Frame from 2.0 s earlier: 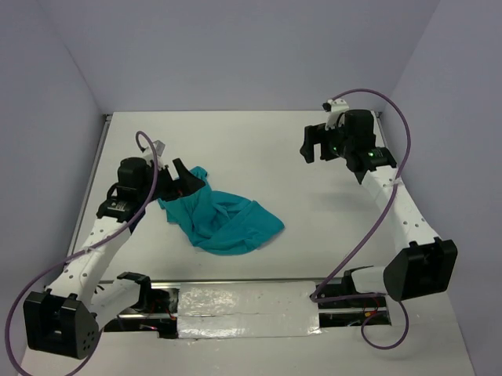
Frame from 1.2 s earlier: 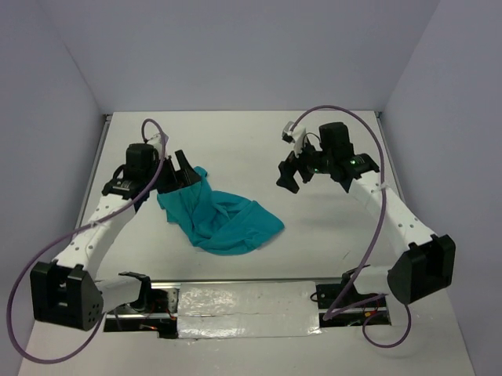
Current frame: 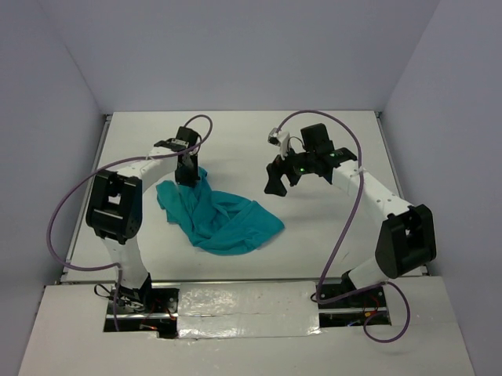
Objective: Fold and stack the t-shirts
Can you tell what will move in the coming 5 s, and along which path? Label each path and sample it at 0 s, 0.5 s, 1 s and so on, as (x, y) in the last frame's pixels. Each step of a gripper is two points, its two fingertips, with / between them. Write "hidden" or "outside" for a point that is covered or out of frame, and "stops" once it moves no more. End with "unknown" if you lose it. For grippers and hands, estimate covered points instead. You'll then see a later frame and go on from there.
teal t-shirt: (219, 217) (214, 203) (209, 195) (193, 181) (186, 183) (182, 189) (178, 203) (178, 212) (174, 222) (175, 228) (175, 228)
robot's left gripper: (193, 186)/(193, 186) (184, 143)/(184, 143) (180, 135)/(180, 135) (152, 95)/(152, 95) (151, 111)/(151, 111) (132, 129)/(132, 129) (132, 158)/(132, 158) (128, 175)/(128, 175) (116, 206)/(116, 206) (121, 208)/(121, 208) (121, 208)/(121, 208)
robot's right gripper: (265, 191)/(276, 174) (259, 191)/(269, 173) (238, 179)/(249, 162) (232, 174)/(237, 152) (228, 170)/(224, 144) (203, 168)/(199, 144) (194, 182)/(186, 158) (183, 192)/(176, 168) (180, 193)/(171, 170) (176, 207)/(163, 186) (164, 203)/(157, 190)

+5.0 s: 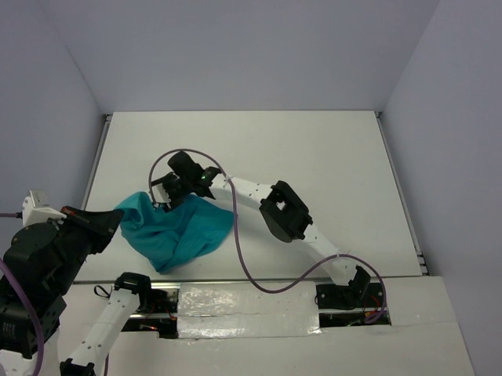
teal t-shirt: (175, 228) (175, 228) (183, 206) (198, 193) (211, 189) (222, 190) (224, 191) (228, 193) stops
robot's left gripper: (121, 208)/(121, 208) (122, 208)/(122, 208) (122, 187)/(122, 187) (148, 148)/(148, 148) (142, 139)/(142, 139) (149, 144)/(149, 144) (164, 139)/(164, 139) (193, 143)/(193, 143) (189, 153)/(203, 143) (170, 151)/(180, 145) (180, 165)/(189, 159)
robot's right gripper: (164, 204)/(157, 190) (165, 198)/(165, 198) (207, 151)/(207, 151) (262, 146)/(262, 146) (302, 149)/(302, 149) (313, 151)/(313, 151) (316, 151)/(316, 151) (317, 153)/(317, 153) (317, 157)/(317, 157) stops

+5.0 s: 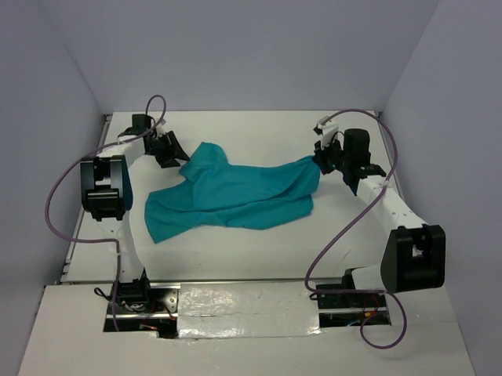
teal t-shirt: (230, 195) (230, 195) (230, 195) (229, 195) (231, 194) (231, 193) (231, 193) (235, 182) (245, 155) (246, 139) (247, 134)
robot's left gripper: (180, 165)/(189, 159) (185, 166)/(192, 162) (191, 166)/(191, 166) (186, 146)/(186, 146) (182, 137)/(182, 137) (175, 158)/(187, 152) (184, 158)/(192, 154) (190, 154)/(190, 154) (173, 106)/(173, 106) (172, 79)/(172, 79) (176, 103)/(176, 103)
robot's right gripper: (314, 158)/(314, 158) (313, 157)/(313, 157) (313, 157)/(313, 157) (314, 157)/(314, 157) (316, 148)/(316, 148) (316, 148)/(316, 148) (316, 148)/(316, 148) (315, 148)/(315, 148) (323, 110)/(323, 110) (330, 88)/(330, 88) (328, 99)/(328, 99)

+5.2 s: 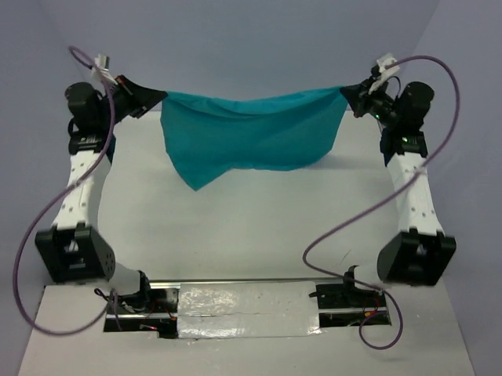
teal t-shirt: (249, 134) (245, 150) (246, 184) (250, 184) (255, 176) (256, 181) (255, 184) (255, 186) (256, 183) (256, 185) (256, 181)
robot's left gripper: (165, 93)/(165, 93) (136, 84)/(136, 84) (154, 114)/(154, 114) (180, 129)/(180, 129) (183, 117)/(183, 117) (184, 138)/(184, 138) (183, 140)/(183, 140) (182, 141)/(182, 141) (181, 143)/(181, 143) (181, 147)/(181, 147) (181, 133)/(181, 133)
robot's right gripper: (341, 88)/(341, 88) (359, 88)/(359, 88) (338, 124)/(338, 124) (332, 128)/(332, 128) (331, 126)/(331, 126) (329, 127)/(329, 127) (321, 132)/(321, 132) (322, 137)/(322, 137) (328, 131)/(328, 131) stops

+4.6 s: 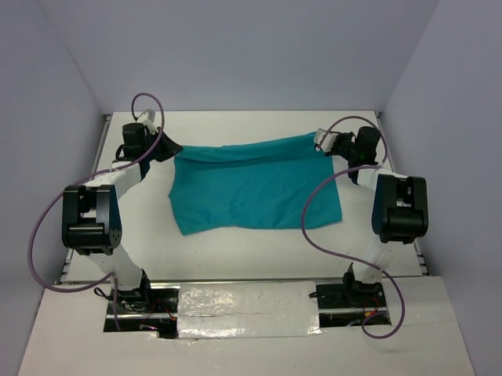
robot's left gripper: (180, 147)/(180, 147) (182, 129)/(182, 129) (183, 130)/(183, 130) (184, 142)/(184, 142) (186, 145)/(186, 145) (188, 153)/(188, 153) (188, 156)/(188, 156) (193, 163)/(193, 163) (191, 164)/(191, 164) (192, 165)/(192, 165) (189, 168)/(196, 166)
robot's right gripper: (328, 132)/(328, 132) (329, 128)/(329, 128) (327, 126)/(327, 126) (324, 132)/(324, 132) (325, 138)/(325, 138) (328, 136)/(328, 136) (328, 141)/(328, 141) (329, 140)/(329, 140) (330, 143)/(330, 143) (330, 143)/(330, 142) (328, 153)/(332, 138)

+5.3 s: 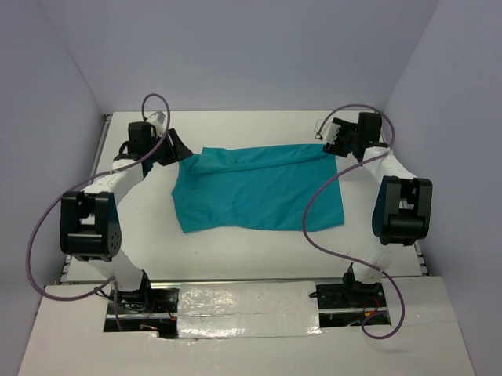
teal t-shirt: (258, 189) (258, 189) (258, 189) (258, 189) (258, 189) (258, 189) (258, 189) (258, 188) (257, 178) (256, 173) (256, 170)
robot's left gripper: (181, 156)/(191, 153) (165, 177)/(180, 166) (170, 223)/(178, 216) (178, 230)/(187, 222) (182, 231)/(189, 225) (185, 225)/(187, 225) (185, 225)/(186, 225) (185, 222)/(185, 222) (183, 195)/(183, 195) (183, 175)/(183, 175) (184, 158)/(184, 158)
robot's right gripper: (333, 145)/(340, 129) (319, 186)/(329, 166) (328, 218)/(342, 207) (333, 227)/(347, 220) (332, 229)/(346, 224) (332, 226)/(345, 224) (332, 224)/(343, 223) (336, 222)/(336, 222) (340, 187)/(340, 187) (336, 178)/(336, 178) (333, 167)/(333, 167)

